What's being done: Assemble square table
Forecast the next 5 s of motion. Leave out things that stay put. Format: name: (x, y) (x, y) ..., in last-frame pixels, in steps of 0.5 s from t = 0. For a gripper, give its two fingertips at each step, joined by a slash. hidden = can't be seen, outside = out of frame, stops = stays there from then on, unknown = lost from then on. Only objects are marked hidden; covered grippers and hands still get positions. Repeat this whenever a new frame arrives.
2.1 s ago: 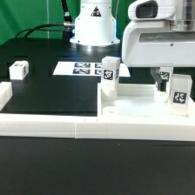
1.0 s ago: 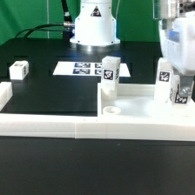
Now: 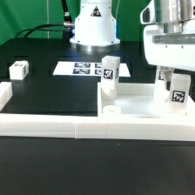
gripper: (174, 91)/outside (165, 89)/outside (162, 91)/outside (166, 89)/outside (175, 89)/(191, 93) (177, 88)/(188, 94) (185, 89)/(186, 95) (182, 87)/(188, 98) (174, 89)/outside (168, 90)/outside (161, 92)/outside

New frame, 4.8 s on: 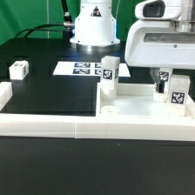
white square tabletop: (143, 104) (143, 104) (137, 101) stops
white tagged table leg: (179, 96) (179, 96) (171, 96) (169, 95) stops
gripper: (163, 92)/outside (167, 93)/(193, 95) (164, 92)/(181, 95) (159, 91)/(177, 95) (150, 90)/(187, 97) (149, 90)/(187, 97) (139, 63)/(180, 66) (71, 59)/(110, 59) (51, 56)/(90, 53) outside/(35, 55) outside/(32, 57)

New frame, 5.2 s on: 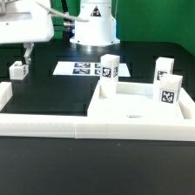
white tagged table leg: (19, 70) (19, 70) (19, 70) (19, 70) (19, 70) (20, 70) (21, 70) (24, 63) (37, 37) (51, 33) (76, 16)
gripper: outside/(22, 64) (7, 60)/(34, 58) outside/(24, 60) (2, 64)/(29, 63) (4, 69)/(30, 68) (7, 70)/(31, 69) (14, 70)/(25, 69) (14, 68)/(25, 67) (34, 36)/(47, 35) (50, 28)/(64, 27) (67, 10)/(83, 10)

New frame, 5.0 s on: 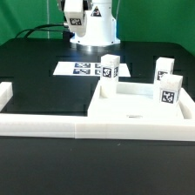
white tagged table leg: (76, 16) (85, 27) (91, 33) (96, 42) (98, 48) (96, 52) (95, 67) (96, 73) (95, 69) (82, 50) (94, 56)
gripper: (67, 10)/(83, 10) (71, 20)/(87, 19) (91, 28)/(107, 28) (88, 33)/(105, 33) (89, 36)/(107, 36) (85, 36)/(103, 37) (89, 55)/(106, 57) (89, 61)/(106, 63) (90, 62)/(107, 63) (62, 30)/(79, 30) (87, 48)/(105, 46)

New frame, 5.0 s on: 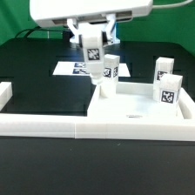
white square tabletop: (136, 102) (136, 102) (136, 102) (136, 102) (136, 102) (136, 102) (140, 100) stops
white tagged table leg: (163, 80) (163, 80) (163, 80) (163, 80) (163, 80) (163, 80) (161, 76) (160, 76) stops
white tagged table leg: (169, 95) (169, 95) (169, 95) (169, 95) (169, 95) (169, 95) (173, 91) stops
white tagged table leg: (94, 56) (111, 76) (112, 68) (111, 71) (109, 77) (105, 82) (109, 87) (109, 88) (110, 88) stops
gripper: (87, 48)/(105, 46) (103, 70)/(119, 69) (103, 57)/(120, 57) (101, 60)/(119, 60) (99, 66)/(117, 66) (95, 70)/(112, 70) (101, 77)/(118, 77) (102, 77)/(118, 77) (94, 79)/(129, 79) (93, 79)/(130, 80) (104, 67)/(142, 64)

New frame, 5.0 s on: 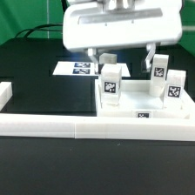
white tagged table leg: (108, 74) (108, 74) (108, 74) (108, 74) (108, 74) (109, 75) (108, 75) (104, 77) stops
white tagged table leg: (159, 75) (159, 75) (159, 75) (159, 75) (159, 75) (161, 76) (160, 77) (156, 77) stops
white tagged table leg: (111, 87) (109, 88) (109, 88) (109, 88) (109, 88) (107, 87) (107, 88) (111, 90) (109, 91) (107, 91) (108, 91)
gripper: (104, 67)/(142, 64) (92, 65)/(130, 60) (90, 66)/(127, 62) (83, 66)/(121, 67) (87, 76)/(123, 78) (97, 77)/(113, 78) (102, 77)/(114, 81) (108, 79)/(111, 84) (112, 79)/(110, 85) (110, 77)/(123, 87) (101, 79)/(130, 86)

